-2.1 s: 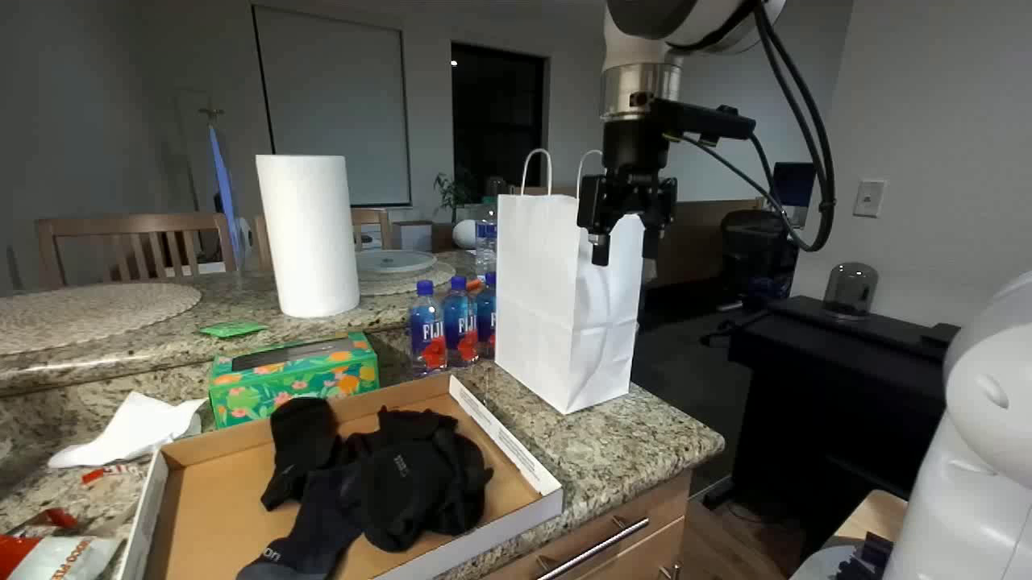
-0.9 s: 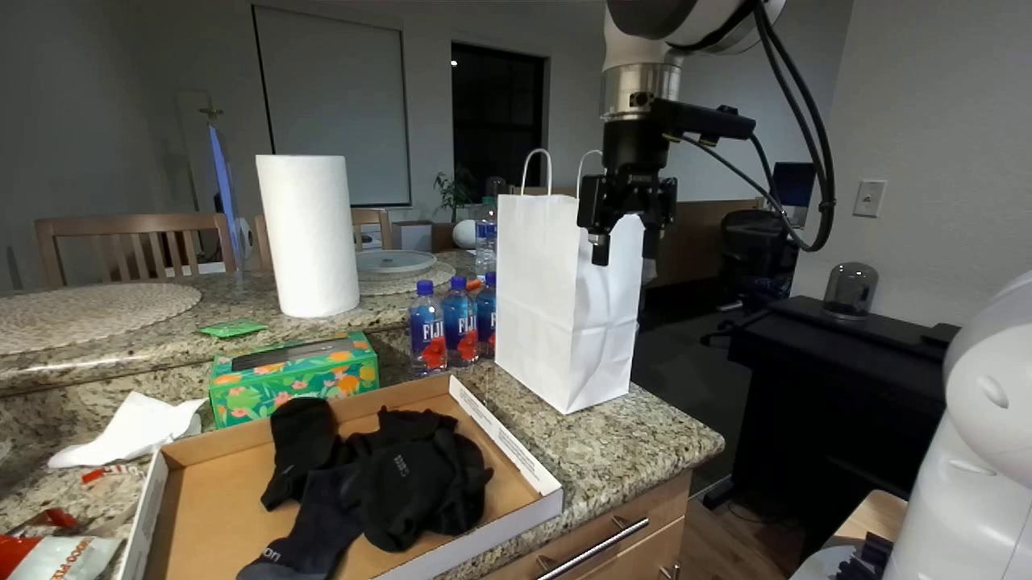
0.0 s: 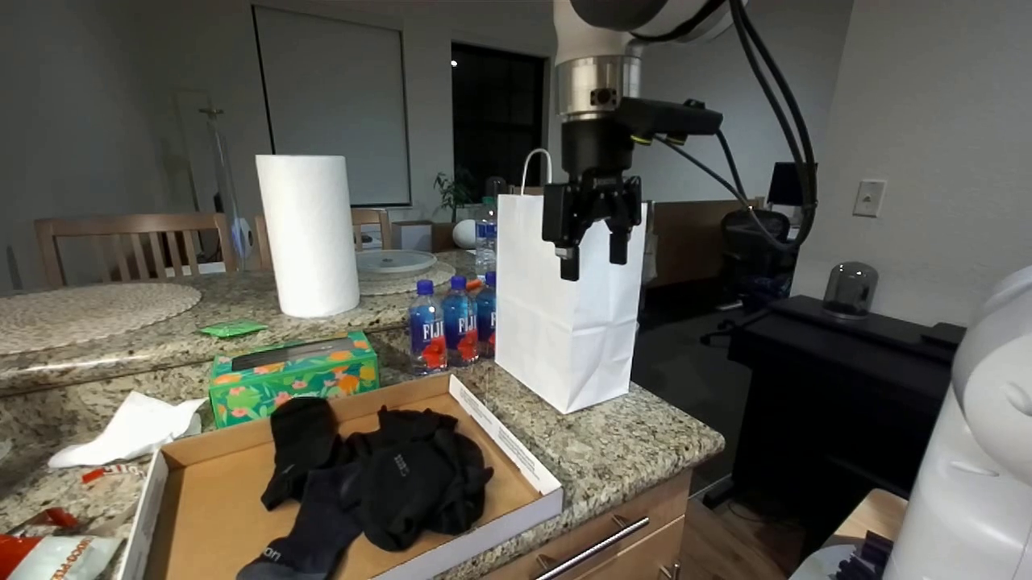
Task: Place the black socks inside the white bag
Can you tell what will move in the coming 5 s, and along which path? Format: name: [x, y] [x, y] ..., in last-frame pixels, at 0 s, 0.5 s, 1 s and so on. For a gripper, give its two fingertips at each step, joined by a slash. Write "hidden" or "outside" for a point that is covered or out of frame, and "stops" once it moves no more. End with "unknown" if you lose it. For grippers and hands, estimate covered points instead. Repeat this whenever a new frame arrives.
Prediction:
black sock with small logo: [405, 491] [405, 491] [405, 491] [405, 491] [405, 491] [405, 491] [405, 491] [406, 492] [407, 493] [404, 490] [396, 424]
gripper: [620, 264]/[575, 279] [542, 274]/[487, 285] [508, 285]/[450, 298] [495, 289]/[434, 304] [448, 325]/[390, 349] [421, 372]/[363, 401] [422, 435]/[361, 471] [435, 456]/[386, 485] [415, 472]/[394, 485] [413, 473]/[406, 478] [395, 413]/[387, 418]

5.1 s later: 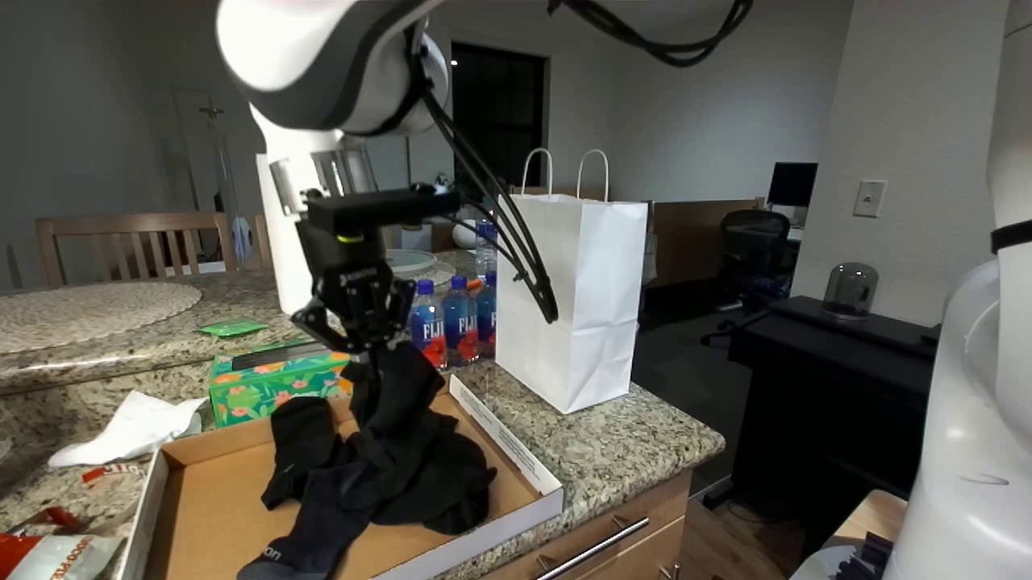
black sock with small logo: [393, 406] [446, 249] [499, 92] [544, 97] [566, 126] [552, 163] hidden hidden hidden hidden hidden
gripper: [387, 380]/[379, 384] [392, 204]/[384, 206] [482, 69]/[477, 69] [560, 69]/[556, 69] [561, 121]/[558, 122] [554, 135]/[546, 136] [553, 102]/[529, 105] [463, 57]/[427, 56] [353, 154]/[297, 161] [381, 303]/[321, 323] [429, 387]/[368, 409]

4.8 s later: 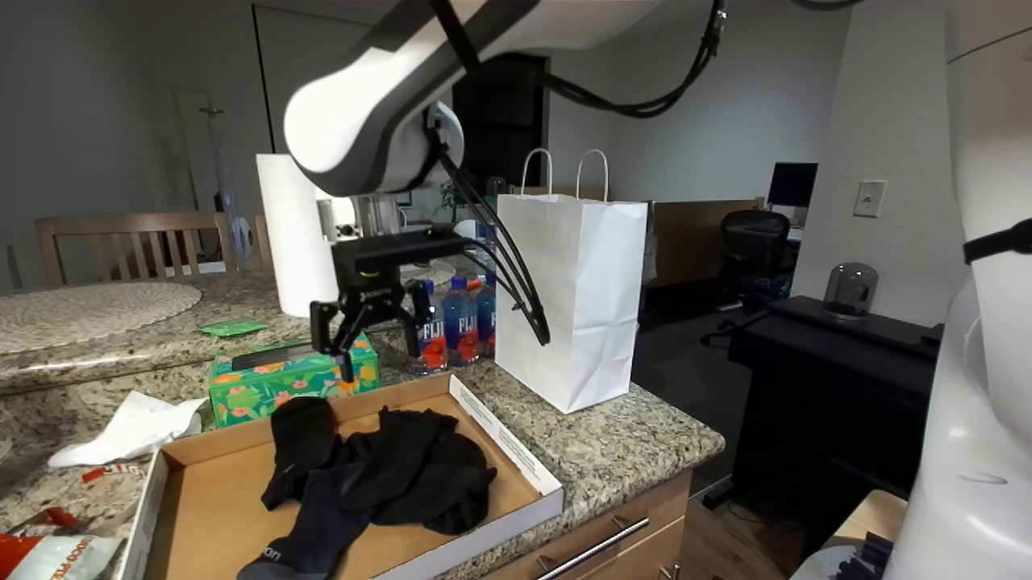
black sock: [393, 458] [393, 458] [398, 456] [398, 450] [372, 369] [336, 234] [361, 109] [357, 100] [361, 80] [381, 65] [466, 68]
black sock: [431, 478] [431, 478] [434, 475] [435, 468] [417, 388] [389, 252] [419, 127] [418, 115] [421, 96] [440, 80] [517, 80]
black sock: [456, 493] [456, 493] [460, 490] [461, 484] [441, 411] [415, 284] [441, 176] [412, 230] [406, 343] [402, 433] [402, 433]
gripper: [413, 358]/[352, 380] [447, 425]/[387, 445] [449, 448]/[407, 461] [438, 442]/[422, 447] [404, 377]/[391, 382] [381, 215]/[367, 218] [418, 89]/[405, 89] [403, 93]/[391, 93] [391, 103]/[380, 104] [429, 38]/[417, 38] [533, 34]/[523, 33]

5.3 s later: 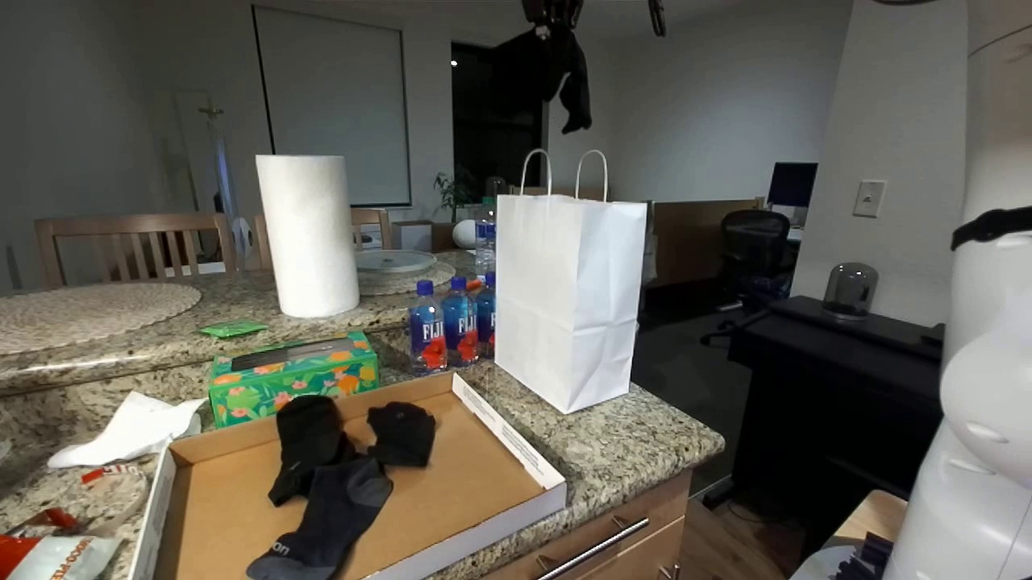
black sock: [522, 69] [536, 114] [547, 143] [555, 115] [562, 113] [561, 128] [558, 142] [554, 155] hidden hidden hidden
black sock: [569, 79] [581, 124] [590, 154] [598, 132] [604, 130] [603, 142] [601, 152] [597, 162] hidden hidden hidden
gripper: [556, 61]/[548, 59] [566, 112]/[559, 110] [581, 140]/[574, 138] [591, 109]/[584, 106] [598, 104]/[592, 100] [595, 135]/[588, 131] [590, 141]/[582, 139] [583, 140]/[574, 141] [580, 152]/[566, 156] [593, 145]/[558, 153] [574, 108]/[532, 107]

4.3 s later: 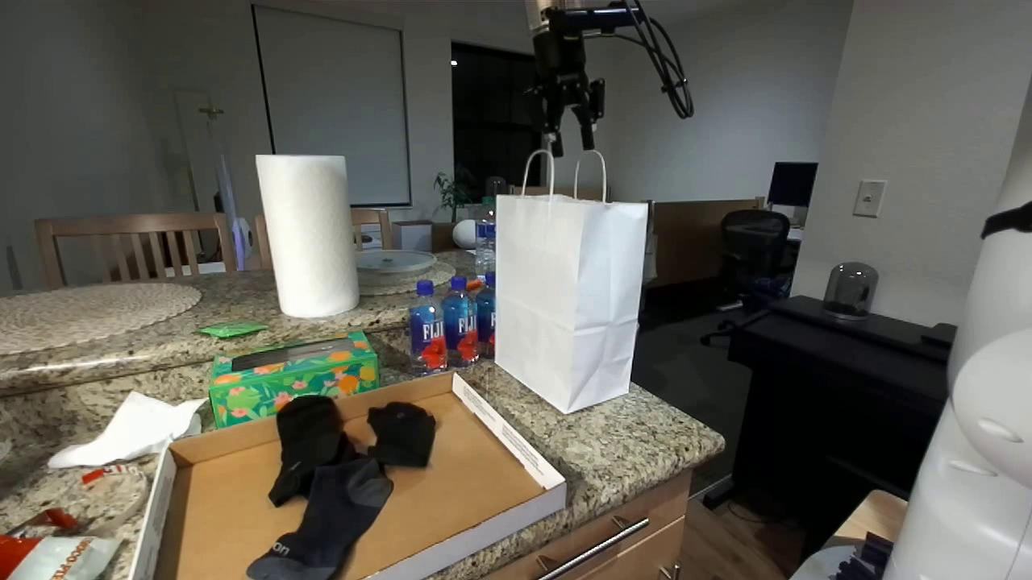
dark sock with grey toe and heel: [326, 520] [326, 520] [326, 520] [326, 520] [326, 520] [326, 520] [326, 520] [327, 519] [337, 508] [355, 478] [387, 338]
gripper: [589, 150]/[561, 157] [586, 124]/[544, 129] [520, 99]/[476, 92] [394, 183]/[338, 183] [365, 333]/[302, 357] [355, 412]/[290, 451] [367, 449]/[305, 493] [375, 480]/[327, 517] [369, 484]/[350, 498] [376, 454]/[368, 460] [389, 307]/[381, 311]

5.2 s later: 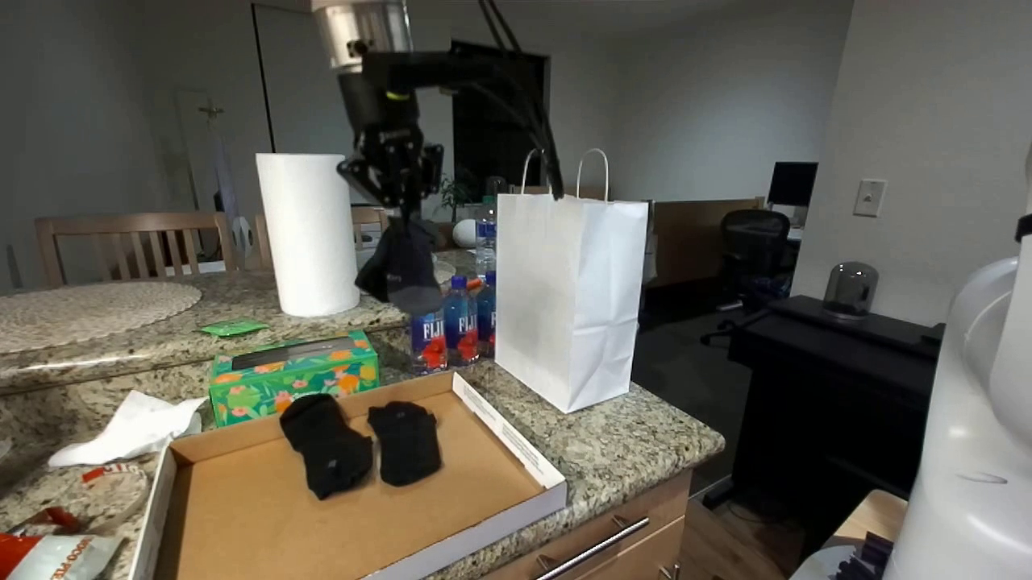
dark sock with grey toe and heel: [400, 266] [495, 122] [556, 74] [572, 105] [572, 153] hidden hidden hidden hidden hidden hidden
gripper: [414, 235]/[406, 239] [503, 94]/[496, 96] [575, 42]/[568, 43] [587, 79]/[581, 80] [580, 134]/[574, 136] [585, 131]/[564, 136] [547, 71]/[512, 70] [442, 118]/[401, 114] [394, 252]/[334, 257] [380, 362]/[312, 374] [386, 433]/[320, 451]

